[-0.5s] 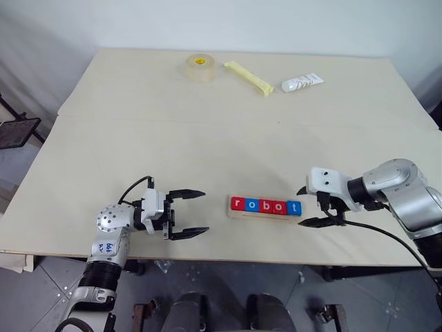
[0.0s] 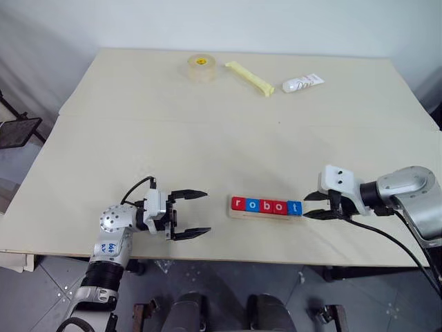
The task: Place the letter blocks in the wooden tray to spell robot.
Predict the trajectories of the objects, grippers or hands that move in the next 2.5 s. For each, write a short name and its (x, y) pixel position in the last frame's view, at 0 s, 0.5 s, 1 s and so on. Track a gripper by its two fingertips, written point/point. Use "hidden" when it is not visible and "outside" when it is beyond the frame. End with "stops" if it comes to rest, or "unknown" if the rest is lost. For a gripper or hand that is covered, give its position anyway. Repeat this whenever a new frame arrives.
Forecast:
left gripper: (208, 194)/(212, 228) (208, 194)/(212, 228) (208, 193)/(212, 227) (209, 193)/(213, 226) (209, 190)/(213, 223) (193, 175)/(199, 206)
right gripper: (303, 200)/(303, 215) (296, 201)/(294, 204) (301, 197)/(299, 200) (300, 199)/(300, 201) (301, 197)/(301, 199) (346, 189)/(340, 222)

